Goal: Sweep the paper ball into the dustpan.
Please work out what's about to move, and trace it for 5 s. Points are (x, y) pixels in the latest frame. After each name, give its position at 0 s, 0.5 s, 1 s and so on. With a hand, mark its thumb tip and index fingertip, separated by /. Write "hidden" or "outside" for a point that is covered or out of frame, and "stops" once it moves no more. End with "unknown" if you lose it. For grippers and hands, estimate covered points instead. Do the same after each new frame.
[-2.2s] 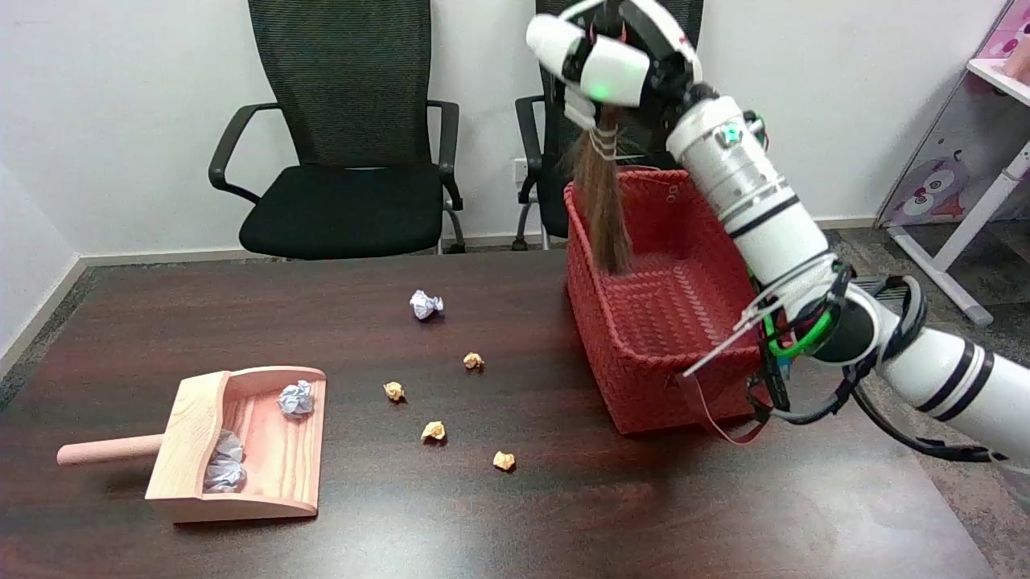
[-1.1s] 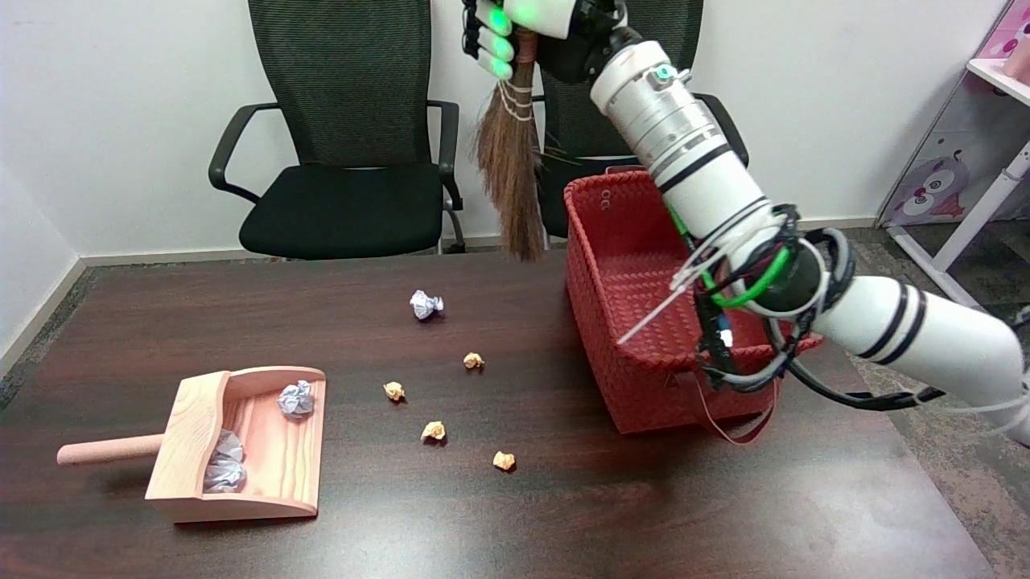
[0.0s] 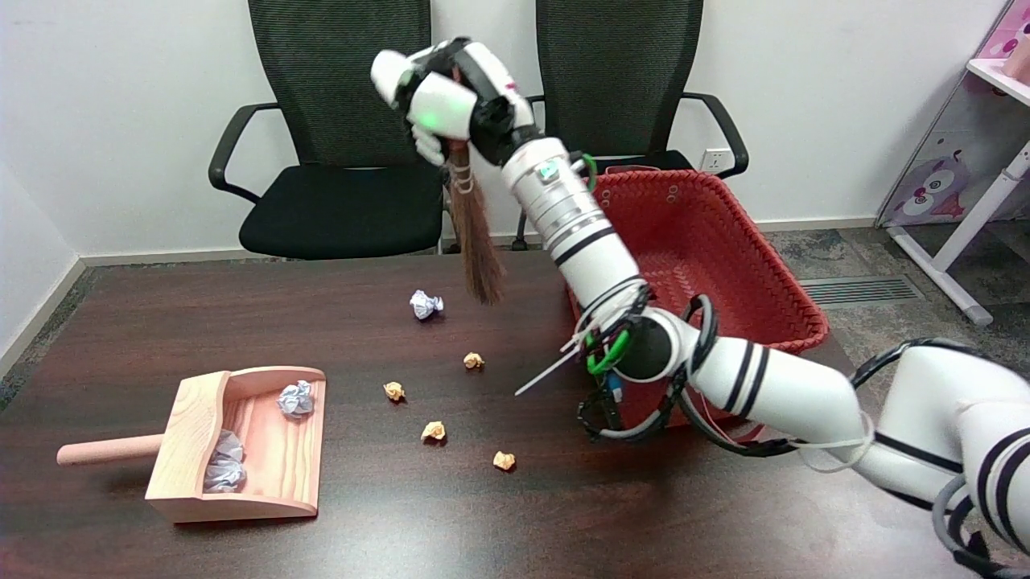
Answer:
straw hand broom: (472, 201) (437, 235) (422, 247) (426, 239) (424, 260) (417, 290) (401, 318) (384, 328) (378, 325) (371, 322) (375, 301)
white crumpled paper ball: (425, 304) (425, 304) (425, 304) (425, 304) (425, 304) (425, 304) hidden hidden hidden (362, 352) (362, 351)
small yellow paper ball: (472, 360) (472, 360) (472, 360) (472, 360) (472, 360) (472, 360) hidden hidden hidden (441, 386) (441, 386)
white five-fingered robot hand: (378, 64)/(418, 116) (307, 156)/(358, 176) (272, 210)/(327, 208) (275, 210)/(327, 205) (267, 236)/(321, 227) (256, 271)/(314, 259) (235, 299)/(297, 289) (213, 298)/(281, 294) (211, 274)/(287, 283) (210, 251)/(293, 271) (209, 233)/(295, 253)

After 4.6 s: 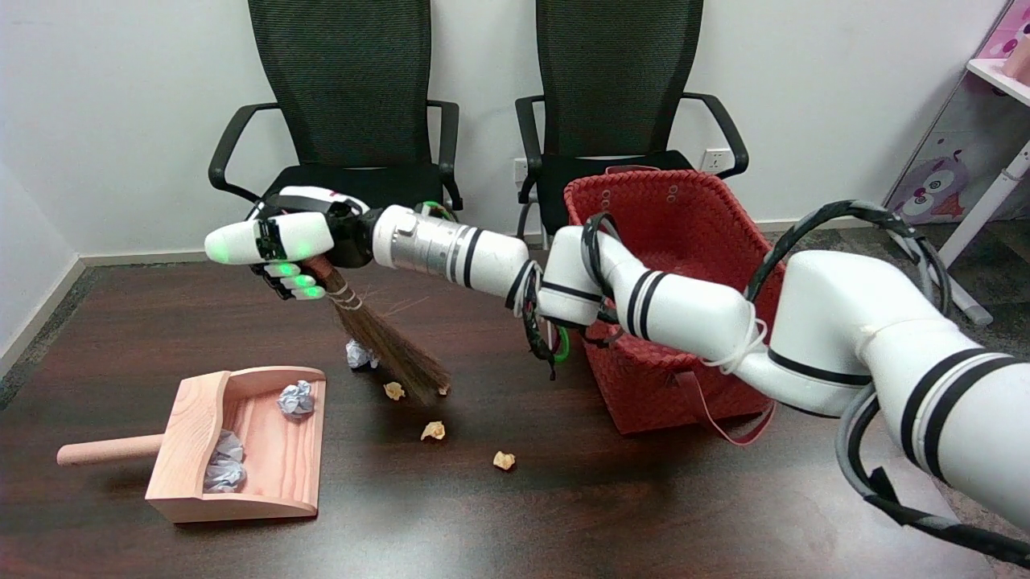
straw hand broom: (370, 322) (377, 296) (383, 270) (389, 244) (351, 277) (341, 335) (325, 350) (307, 360) (281, 346) (267, 305) (325, 264)
white crumpled paper ball: (362, 352) (362, 351) (361, 350) (360, 349) (360, 349) (360, 349) hidden hidden (303, 423) hidden (304, 425)
white crumpled paper ball: (296, 399) (296, 399) (296, 399) (296, 399) (296, 399) (296, 399) (296, 399) (290, 405) (272, 423) hidden (269, 420)
white five-fingered robot hand: (209, 246)/(294, 269) (209, 229)/(295, 249) (208, 213)/(296, 230) (208, 196)/(296, 211) (156, 256)/(245, 256) (146, 283)/(243, 298) (139, 265)/(229, 287) (137, 237)/(219, 270) (159, 169)/(225, 224) (210, 81)/(261, 154) (261, 65)/(318, 118)

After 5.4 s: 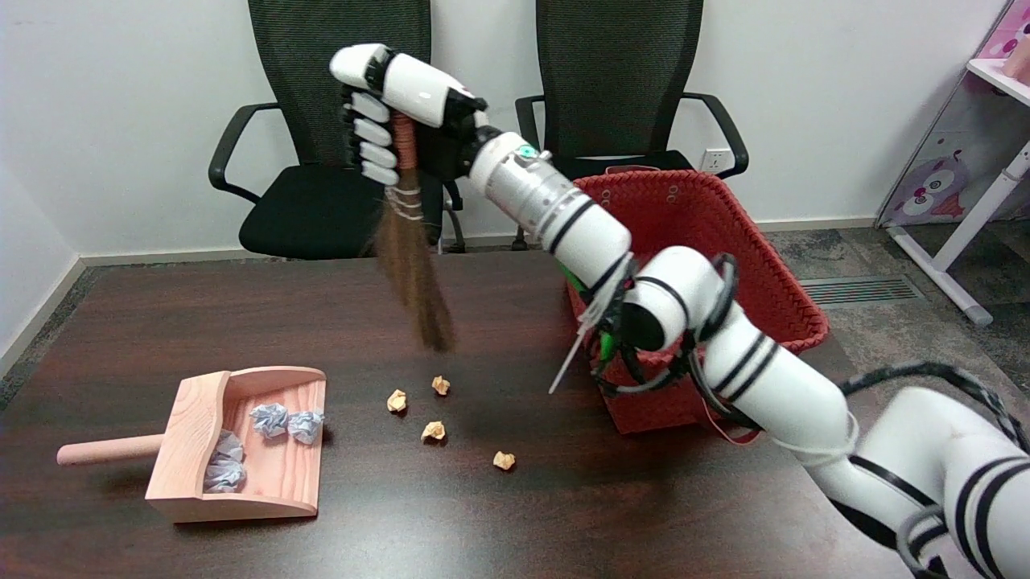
straw hand broom: (410, 238) (467, 257) (491, 298) (507, 335) (507, 370) (501, 400) (484, 410) (449, 408) (406, 407) (371, 397) (362, 359)
small yellow paper ball: (396, 400) (396, 400) (396, 400) (396, 400) (396, 400) (396, 400) (396, 400) (396, 400) (396, 400) hidden (352, 409)
small yellow paper ball: (433, 431) (433, 431) (433, 431) (433, 431) (433, 431) (433, 431) (433, 431) (433, 431) hidden (356, 446) (343, 452)
small yellow paper ball: (504, 460) (504, 460) (504, 460) (504, 460) (504, 460) (504, 460) (504, 460) hidden hidden hidden (360, 474)
white five-fingered robot hand: (335, 63)/(386, 113) (388, 100)/(431, 148) (398, 147)/(437, 199) (402, 187)/(437, 242) (398, 222)/(431, 277) (394, 268)/(427, 312) (373, 299)/(409, 334) (339, 294)/(376, 335) (323, 265)/(350, 316) (346, 221)/(364, 282) (394, 169)/(407, 234)

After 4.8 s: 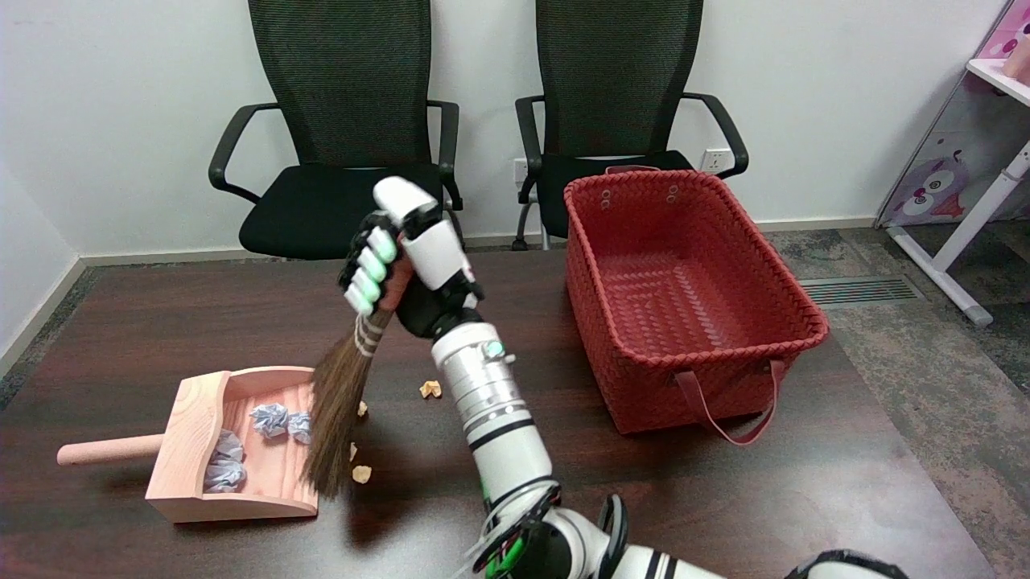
straw hand broom: (352, 378) (377, 330) (402, 281) (417, 298) (433, 309) (423, 339) (406, 370) (372, 372) (340, 368) (313, 342) (285, 316)
white crumpled paper ball: (304, 425) (304, 425) (304, 425) (304, 425) (304, 425) (304, 425) (304, 425) (304, 425) (300, 428) (281, 444) (262, 460)
small yellow paper ball: (430, 389) (430, 389) (430, 389) hidden (430, 389) (430, 389) hidden hidden (345, 422) (338, 431) (331, 440)
small yellow paper ball: (352, 409) (352, 409) (352, 409) (352, 409) (352, 409) (352, 409) (352, 409) (345, 409) (335, 412) (314, 429) (292, 445)
white five-fingered robot hand: (380, 187)/(393, 253) (414, 142)/(429, 207) (449, 97)/(465, 161) (351, 148)/(391, 201) (299, 209)/(351, 249) (269, 267)/(323, 291) (245, 307)/(296, 325) (231, 275)/(278, 306) (227, 238)/(269, 282) (257, 184)/(292, 236) (287, 130)/(316, 190)

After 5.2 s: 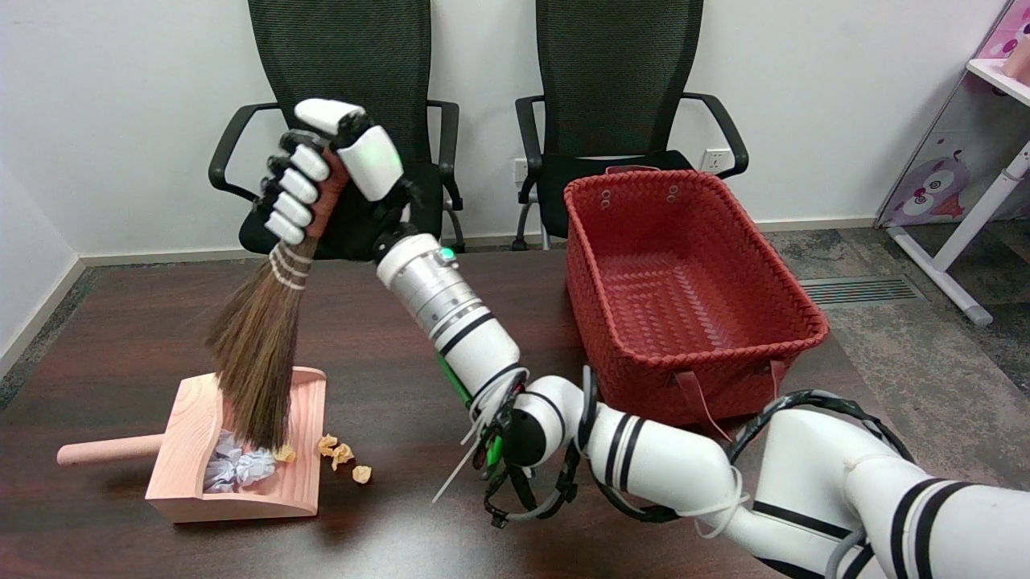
straw hand broom: (274, 306) (348, 288) (423, 270) (422, 330) (427, 410) (411, 420) (380, 411) (352, 417) (340, 421) (330, 423) (314, 422)
white five-fingered robot hand: (299, 108)/(325, 172) (372, 97)/(390, 163) (444, 87)/(455, 154) (436, 145)/(446, 212) (446, 227)/(449, 294) (367, 267)/(381, 327) (254, 299)/(286, 348) (209, 333)/(246, 370) (196, 345)/(234, 379) (190, 348)/(229, 381) (187, 337)/(222, 375)

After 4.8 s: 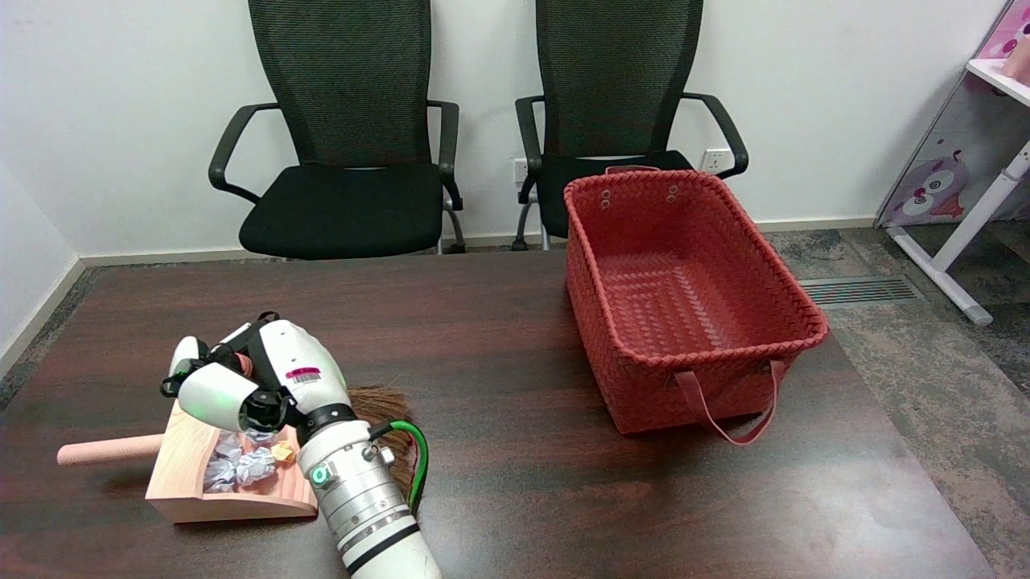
straw hand broom: (322, 423) (302, 422) (271, 432) (258, 410) (279, 363) (359, 335) (431, 317) (494, 298) (540, 280) (560, 269) (568, 267)
small yellow paper ball: (283, 452) (283, 452) hidden hidden hidden (261, 444) stops
white five-fingered robot hand: (185, 341)/(224, 376) (190, 330)/(218, 372) (205, 293)/(222, 351) (254, 239)/(268, 305) (333, 181)/(348, 251) (387, 156)/(407, 225) (419, 149)/(448, 209) (494, 125)/(525, 180) (561, 109)/(585, 161) (596, 103)/(617, 154) (608, 103)/(629, 154)

